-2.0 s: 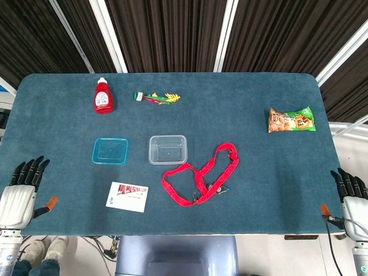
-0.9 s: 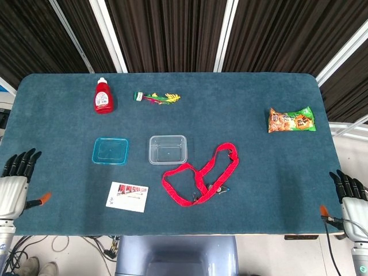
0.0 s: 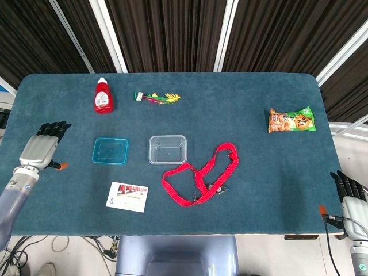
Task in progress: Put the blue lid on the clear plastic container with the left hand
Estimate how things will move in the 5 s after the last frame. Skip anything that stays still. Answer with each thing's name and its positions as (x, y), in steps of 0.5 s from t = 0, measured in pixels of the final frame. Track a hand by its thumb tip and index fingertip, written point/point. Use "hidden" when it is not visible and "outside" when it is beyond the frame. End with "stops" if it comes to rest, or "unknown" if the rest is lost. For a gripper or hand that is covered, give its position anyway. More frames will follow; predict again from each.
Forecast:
left robot hand: (67, 164)/(71, 124) (83, 162)/(90, 126) (94, 163)/(103, 128) (102, 167)/(114, 133) (106, 168)/(117, 135) stops

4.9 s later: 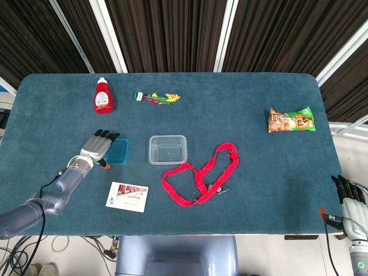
blue plastic lid: (111, 151) (108, 150) (106, 149) (116, 143) (132, 138) (150, 141) (158, 144) (161, 145) (164, 147) (167, 148) (167, 149)
left robot hand: (109, 167)/(120, 134) (105, 166)/(116, 132) (104, 165)/(114, 131) (112, 160)/(123, 124) (128, 156)/(140, 118) (148, 158)/(159, 121) (157, 160)/(166, 123) (160, 161)/(168, 124) (162, 164)/(170, 126) (164, 165)/(173, 128) (164, 166)/(173, 129)

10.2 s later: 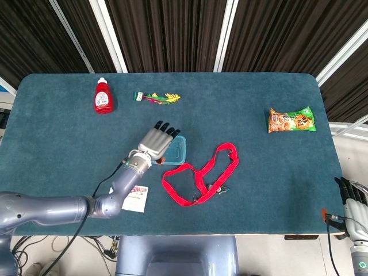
left robot hand: (164, 159)/(179, 131) (167, 151)/(174, 141) (174, 149)/(179, 141) (177, 147)/(181, 143) (180, 146)/(183, 143) (181, 145)/(184, 143) (182, 146)/(183, 144) (181, 146)/(182, 145) (180, 146)/(181, 145) (180, 146)/(181, 145) (182, 143)/(183, 140)

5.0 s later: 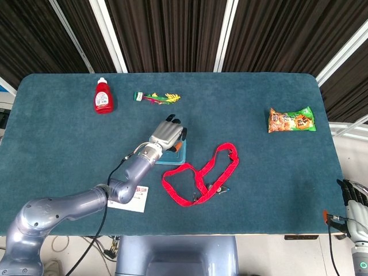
left robot hand: (182, 143)/(183, 140) (177, 147)/(178, 146) (173, 160)/(174, 159) (175, 164)/(177, 163) (180, 164)/(181, 162) (180, 162)/(181, 160) (178, 161)/(179, 160) stops

